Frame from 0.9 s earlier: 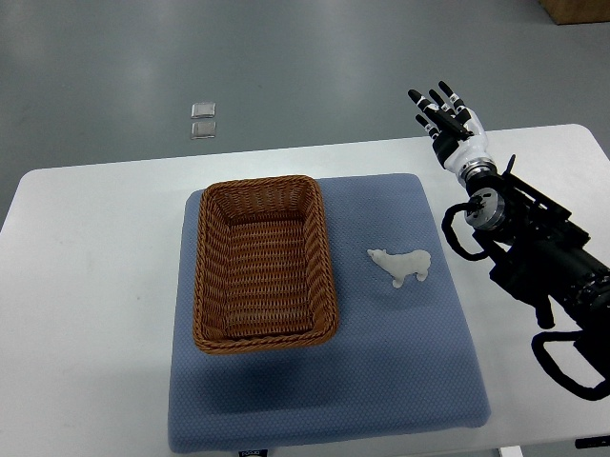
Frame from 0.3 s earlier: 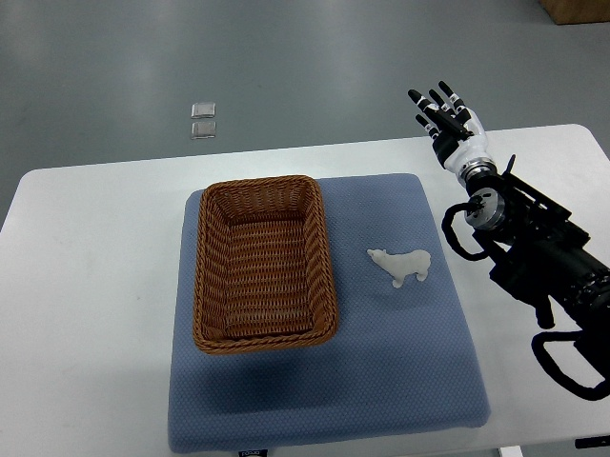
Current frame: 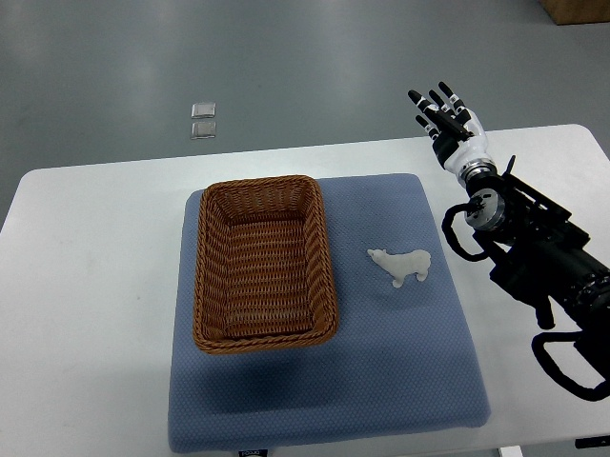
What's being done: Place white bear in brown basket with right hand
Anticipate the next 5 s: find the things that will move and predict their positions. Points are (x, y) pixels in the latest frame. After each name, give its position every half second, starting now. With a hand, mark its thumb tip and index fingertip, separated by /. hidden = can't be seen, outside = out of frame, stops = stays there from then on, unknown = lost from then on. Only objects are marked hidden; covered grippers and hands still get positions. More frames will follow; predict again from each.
white toy bear: (401, 266) (401, 266) (401, 266) (401, 266) (401, 266) (401, 266) (401, 266) (401, 266) (401, 260) (394, 223) (315, 175)
white and black robot hand: (425, 108)/(441, 84) (432, 98)/(447, 67) (429, 143)/(417, 108) (427, 188)/(388, 149) (425, 232)/(366, 190) (425, 265)/(374, 222) (419, 275)/(373, 235) (414, 285)/(373, 247) (410, 276)/(382, 241) (401, 238)/(381, 204) (330, 189)/(303, 155)

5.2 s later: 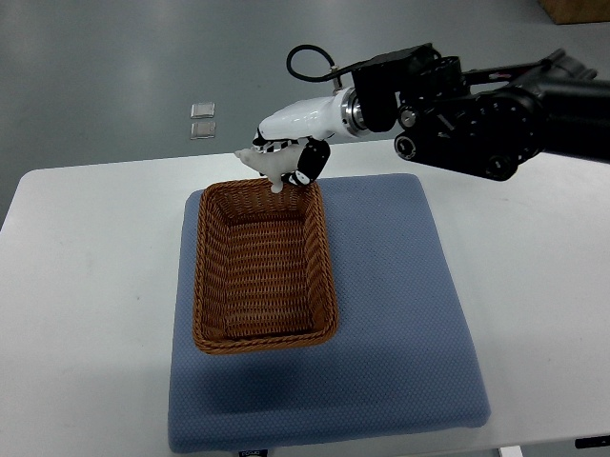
white toy bear: (269, 166) (262, 203) (275, 207) (275, 217) (274, 228) (274, 237) stops
white and black robot hand: (288, 179)/(256, 146) (275, 217)/(249, 187) (286, 220)/(262, 191) (285, 231)/(261, 202) (284, 242)/(260, 212) (283, 251)/(256, 219) (274, 242)/(234, 200) (249, 181)/(220, 113) (335, 111)/(358, 53) (414, 119)/(456, 97) (425, 117)/(463, 105)

